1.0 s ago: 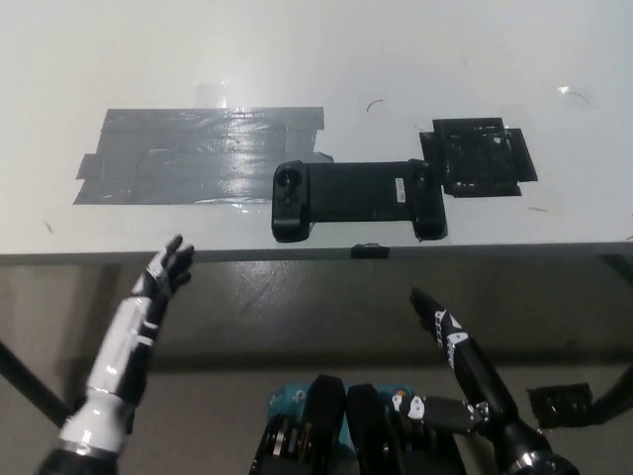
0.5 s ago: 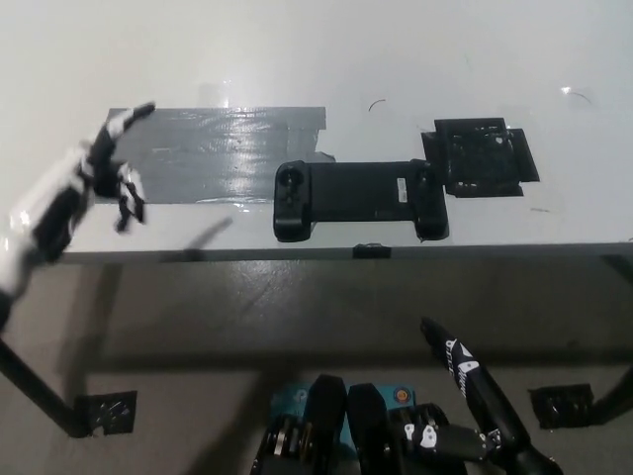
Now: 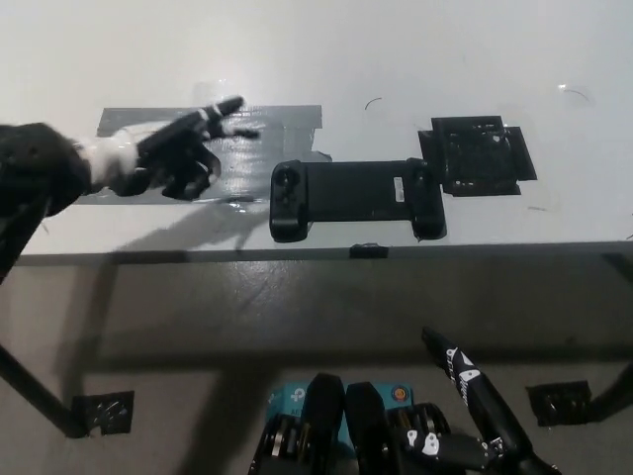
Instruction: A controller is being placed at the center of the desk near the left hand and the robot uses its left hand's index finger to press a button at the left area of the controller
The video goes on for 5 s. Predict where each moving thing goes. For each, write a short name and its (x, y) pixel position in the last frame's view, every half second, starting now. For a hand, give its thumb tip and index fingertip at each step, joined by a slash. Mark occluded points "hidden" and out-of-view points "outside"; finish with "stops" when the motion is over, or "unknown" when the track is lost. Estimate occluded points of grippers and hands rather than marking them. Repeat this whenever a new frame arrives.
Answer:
left hand: (240, 101)/(257, 135) (287, 140)/(274, 181) (294, 160)/(274, 202) (311, 157)/(288, 190) (310, 144)/(288, 179) (307, 139)/(283, 173) (318, 151)/(291, 179) (315, 162)/(292, 190) (318, 169)/(293, 194) (323, 184)/(296, 203) (317, 185)/(291, 202)
right hand: (397, 438)/(424, 330) (399, 430)/(424, 322) (399, 430)/(424, 321) (396, 419)/(422, 310) (396, 413)/(421, 304) (395, 411)/(421, 303) (391, 401)/(418, 295) (389, 396)/(417, 290) (388, 393)/(416, 287) (388, 390)/(416, 282) (388, 389)/(417, 279)

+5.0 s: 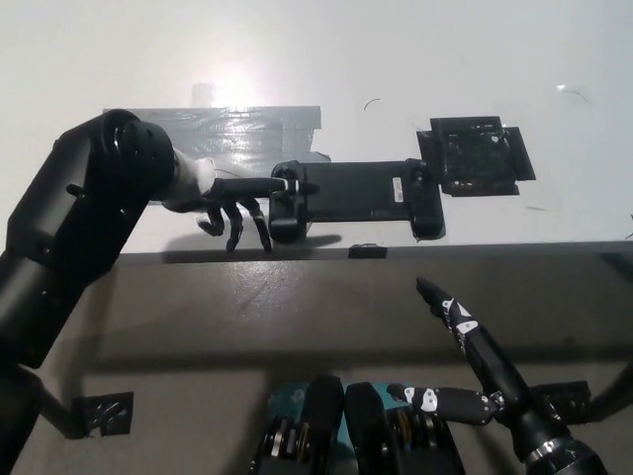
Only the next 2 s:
left hand: (318, 188)/(291, 205) (305, 142)/(291, 167) (282, 139)/(259, 213) (281, 338)/(284, 361) (260, 357)/(266, 372)
right hand: (388, 389)/(417, 279) (388, 390)/(417, 279) (387, 393)/(416, 283) (389, 423)/(413, 317) (384, 436)/(409, 330)

